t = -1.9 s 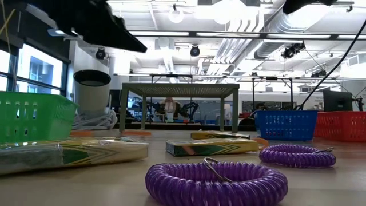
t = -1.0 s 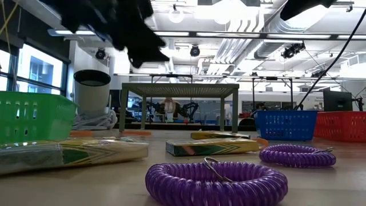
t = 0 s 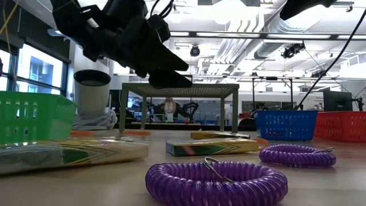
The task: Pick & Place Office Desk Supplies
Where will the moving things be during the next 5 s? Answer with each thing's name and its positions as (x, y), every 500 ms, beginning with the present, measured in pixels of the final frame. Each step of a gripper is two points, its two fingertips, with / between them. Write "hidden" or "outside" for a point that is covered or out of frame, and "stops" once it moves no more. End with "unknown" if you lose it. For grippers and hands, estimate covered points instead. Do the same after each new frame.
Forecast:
yellow crayon box: (220, 136) (220, 136) (220, 136) (220, 136) (220, 136) (220, 136) (220, 136) (221, 136) (209, 134) (183, 95) (137, 72)
robot's left gripper: (193, 78)/(188, 62) (198, 88)/(199, 86) (202, 109)/(205, 110) (207, 116)/(211, 119) (207, 123)/(210, 127) (208, 132)/(210, 137) (208, 139)/(209, 143) (208, 141)/(209, 143) (196, 130)/(197, 131) (176, 89)/(175, 87) (118, 75)/(114, 71)
robot's right gripper: (281, 18)/(281, 19) (281, 17)/(281, 19) (281, 17)/(281, 19) (281, 17)/(280, 18) (281, 17)/(280, 18) (280, 17)/(280, 18) (280, 16)/(280, 18) (280, 16)/(280, 18) (280, 16)/(280, 17) (280, 16)/(279, 17) (273, 16)/(273, 17)

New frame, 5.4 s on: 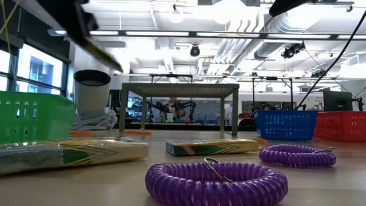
yellow crayon box: (100, 54) (24, 56) (13, 73) (29, 80) (36, 84) (31, 89) (24, 94) (27, 125) (27, 128) stops
robot's left gripper: (93, 47)/(87, 40) (18, 42)/(8, 30) (9, 59)/outside (17, 76)/(24, 74) (31, 75)/(48, 72) (13, 81)/(34, 81) (16, 83)/(35, 84) (22, 81)/(51, 79) (49, 51)/(61, 47) (44, 80)/(45, 81) (34, 104)/(37, 107)
robot's right gripper: (270, 15)/(270, 16) (270, 15)/(270, 16) (270, 18)/(270, 18) (270, 24)/(270, 25) (266, 18)/(265, 19) (268, 19)/(268, 20) (269, 19)/(268, 19) (269, 19)/(268, 19) (267, 16)/(266, 17) (258, 14)/(258, 15) (249, 23)/(249, 24)

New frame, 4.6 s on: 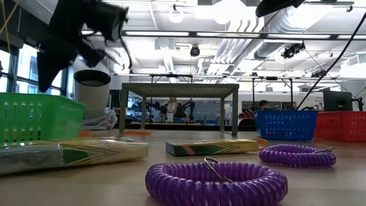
robot's left gripper: (43, 86)/(44, 87) (26, 107)/(31, 111) (26, 113)/(29, 117) (31, 115)/(33, 119) (32, 116)/(32, 121) (19, 127)/(21, 131) (24, 125)/(24, 130) (39, 121)/(39, 127) (44, 123)/(41, 128) (46, 125)/(45, 128) (35, 130)/(35, 132)
robot's right gripper: (256, 16)/(256, 17) (249, 24)/(249, 25) (249, 24)/(249, 25) (249, 24)/(249, 25) (249, 24)/(249, 25) (249, 24)/(249, 25) (248, 24)/(248, 24) (248, 23)/(248, 24) stops

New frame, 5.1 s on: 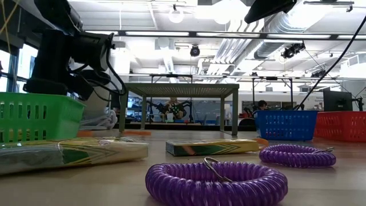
purple coil keychain: hidden hidden hidden (91, 60) hidden hidden hidden hidden hidden hidden (264, 27)
robot's left gripper: (35, 130)/(34, 132) (33, 131)/(33, 131) (47, 96)/(46, 96) (124, 9)/(124, 8) outside outside outside outside outside outside (198, 23)/(195, 1)
robot's right gripper: (245, 22)/(245, 23) (246, 23)/(246, 24) (245, 22)/(245, 23) (240, 11)/(240, 12) outside outside outside outside outside outside (267, 43)/(266, 43)

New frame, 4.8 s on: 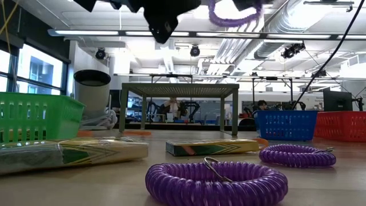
purple coil keychain: (235, 6) (308, 60) (295, 68) (285, 102) (285, 105) hidden hidden hidden hidden hidden hidden
robot's left gripper: outside (186, 52)/(185, 35) (185, 52)/(183, 35) (178, 54)/(175, 36) (174, 58)/(171, 41) (162, 83)/(160, 83) (150, 110)/(156, 112) (142, 120)/(151, 122) (143, 122)/(152, 123) (140, 129)/(151, 130) (137, 133)/(145, 134)
robot's right gripper: (239, 3)/(238, 3) (307, 62)/(307, 62) (284, 66)/(284, 66) (280, 103)/(280, 103) (275, 104)/(277, 102) (272, 73)/(272, 76) (268, 43)/(266, 52) (273, 31)/(269, 41) (273, 28)/(268, 39) stops

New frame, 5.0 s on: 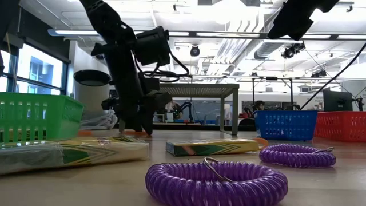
orange rubber band: (137, 133) (136, 133) (131, 131) (151, 46) (161, 13) (161, 10) (161, 8) (166, 12) (185, 26) (222, 36) (247, 38)
robot's left gripper: (137, 133)/(145, 134) (137, 134)/(138, 135) (140, 124)/(140, 124) (171, 28)/(171, 28) outside outside outside outside outside (186, 1)/outside (179, 24)/(178, 6)
robot's right gripper: (273, 27)/(268, 37) (273, 27)/(268, 37) (272, 19)/(267, 31) (260, 4)/(255, 17) (199, 1)/(198, 8) (177, 4)/(180, 11) (171, 6)/(173, 13) (171, 8)/(171, 9) (174, 25)/(174, 25) (192, 43)/(192, 43) (273, 55)/(273, 55)

